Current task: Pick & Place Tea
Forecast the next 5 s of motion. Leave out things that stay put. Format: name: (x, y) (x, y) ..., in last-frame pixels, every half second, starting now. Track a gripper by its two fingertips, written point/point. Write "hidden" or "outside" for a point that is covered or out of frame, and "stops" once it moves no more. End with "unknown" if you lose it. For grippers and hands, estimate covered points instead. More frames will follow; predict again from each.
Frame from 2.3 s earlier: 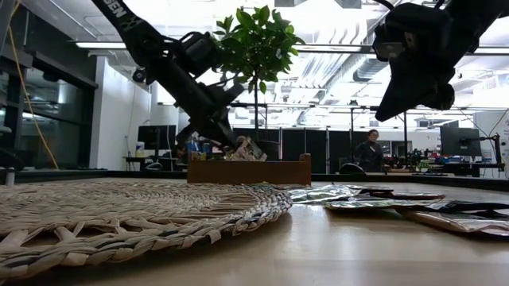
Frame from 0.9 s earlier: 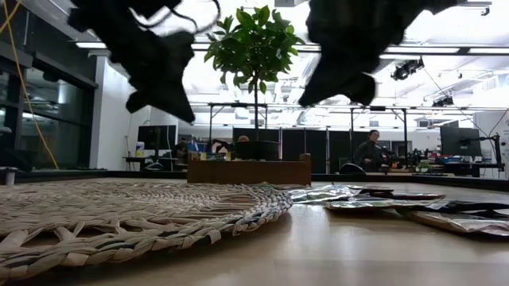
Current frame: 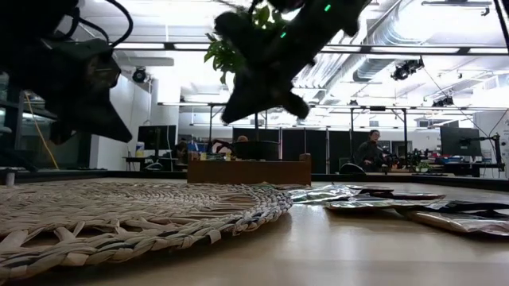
yellow tea packet: hidden hidden hidden hidden hidden hidden (200, 183) (198, 182) (197, 162) (200, 128) (190, 114)
robot's left gripper: (133, 139)/(133, 139) (142, 144)/(142, 144) (150, 154)/(150, 154) (141, 167)/(141, 167) (138, 171)/(138, 171) (133, 175)/(133, 175) (131, 177)/(132, 177) (131, 177)/(131, 177) (129, 177)/(129, 177) (136, 168)/(136, 168) (141, 149)/(141, 149)
robot's right gripper: (223, 119)/(223, 119) (214, 134)/(214, 134) (213, 148)/(213, 148) (215, 162)/(216, 161) (207, 178)/(206, 172) (212, 188)/(210, 182) (219, 202)/(217, 198) (220, 203)/(220, 202) (208, 170)/(208, 170) (211, 116)/(211, 116) (187, 104)/(187, 104)

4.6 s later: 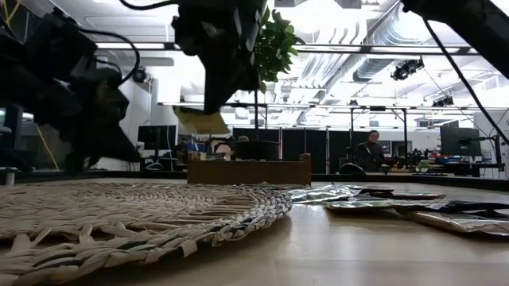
yellow tea packet: (201, 121) (188, 112) (228, 102) (225, 84) (216, 73) (215, 71) (214, 70) (212, 70) (211, 70) (210, 72) (209, 90)
robot's left gripper: (142, 158)/(142, 158) (139, 147)/(139, 147) (164, 107)/(164, 107) (176, 90)/(176, 90) (171, 94)/(177, 87) (194, 90)/(200, 84) (210, 80)/(218, 77) (210, 74)/(218, 71) (211, 73)/(213, 73) (212, 73)/(212, 73) (209, 84)/(209, 84)
robot's right gripper: (211, 112)/(211, 112) (189, 100)/(189, 100) (221, 83)/(221, 83) (216, 66)/(216, 66) (210, 55)/(210, 55) (208, 54)/(208, 54) (206, 54)/(206, 54) (203, 54)/(203, 54) (201, 53)/(201, 53) (192, 42)/(193, 45) outside/(195, 13)

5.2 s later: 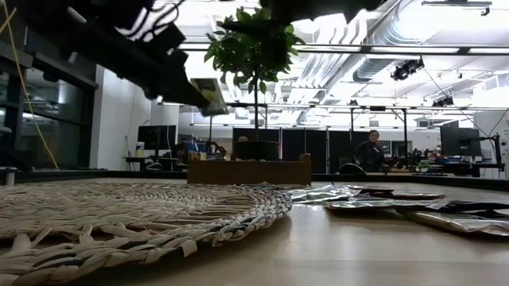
yellow tea packet: (208, 97) (210, 115) (215, 133) (216, 143) (216, 148) (216, 152) (216, 155) stops
robot's left gripper: (209, 106)/(209, 106) (208, 120)/(208, 120) (211, 136)/(211, 136) (211, 146)/(211, 146) (211, 146)/(212, 145) (209, 148)/(211, 146) (216, 136)/(219, 135) (201, 148)/(202, 148) (183, 136)/(183, 136) (178, 123)/(178, 123) (193, 126)/(193, 126)
robot's right gripper: outside/(224, 22) (281, 19)/(284, 38) (285, 14)/(289, 33) (285, 15)/(289, 34) (285, 16)/(289, 34) (285, 16)/(288, 34) (285, 17)/(289, 35) (294, 29)/(298, 46) (333, 56)/(336, 67) (350, 81)/(355, 99) (311, 86)/(319, 101)

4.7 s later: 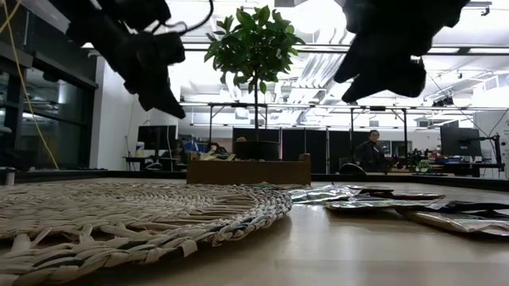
blue tea packet: (258, 186) (258, 186) (258, 186) (258, 186) (258, 186) (249, 185) (241, 183) (244, 180) (247, 178) (249, 179) (254, 179)
robot's left gripper: (185, 117)/(185, 117) (202, 133)/(202, 133) (212, 147)/(212, 146) (213, 148)/(215, 146) (210, 155)/(217, 146) (217, 174)/(226, 163) (213, 177)/(224, 166) (223, 192)/(235, 182) (236, 183)/(247, 170) (238, 180)/(245, 172) (241, 176)/(241, 176)
robot's right gripper: (338, 81)/(344, 99) (289, 98)/(296, 112) (269, 145)/(269, 145) (264, 165)/(264, 165) (261, 170)/(261, 170) (258, 179)/(258, 179) (260, 195)/(260, 195) (260, 197)/(260, 197) (265, 200)/(265, 200) (266, 202)/(266, 202) (271, 187)/(271, 187)

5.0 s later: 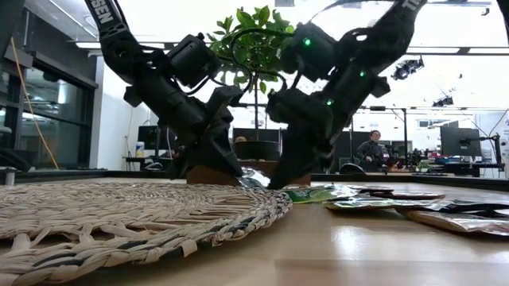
blue tea packet: (254, 179) (273, 162) (281, 152) (283, 147) (288, 141) (292, 139) (294, 142) (290, 134) (288, 133) (284, 145) (282, 154)
robot's left gripper: (241, 176)/(241, 176) (263, 151)/(263, 151) (268, 138)/(268, 138) (269, 136)/(269, 136) (278, 127)/(278, 127) (278, 127)/(278, 127) (260, 140)/(264, 130) (211, 143)/(216, 131) (206, 129)/(210, 114) stops
robot's right gripper: (271, 187)/(271, 187) (287, 130)/(287, 130) (292, 112)/(293, 121) (289, 123)/(290, 132) (290, 114)/(288, 125) (289, 119)/(289, 120) (298, 130)/(298, 130) (298, 132)/(298, 132) (287, 114)/(287, 114) (281, 135)/(281, 135) (285, 146)/(286, 146)

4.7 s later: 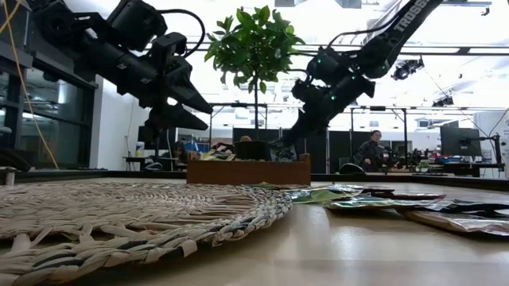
orange tea packet: (461, 222) (461, 222) (461, 222) (461, 222) (461, 222) (461, 222) (461, 222) (461, 222) (461, 222) (454, 221) (439, 217)
green foil tea packet: (380, 205) (380, 205) (380, 205) (380, 205) (380, 205) (380, 205) (380, 205) (380, 205) (380, 205) (373, 206) (364, 207)
robot's left gripper: (208, 127)/(213, 113) (208, 128)/(213, 113) (208, 128)/(213, 113) (207, 126)/(212, 110) (200, 97)/(198, 74) (248, 82)/(247, 72) (329, 82)/(329, 82) (331, 156)/(331, 156) (352, 176)/(352, 176) (334, 223)/(334, 223) (319, 255)/(319, 255)
robot's right gripper: (283, 141)/(283, 141) (286, 146)/(287, 147) (290, 116)/(292, 119) (324, 113)/(324, 114) (377, 99)/(377, 100) (459, 131)/(459, 131) (452, 154)/(452, 154) (437, 141)/(459, 158) (438, 143)/(465, 163) (447, 197)/(483, 220) (398, 191)/(431, 210)

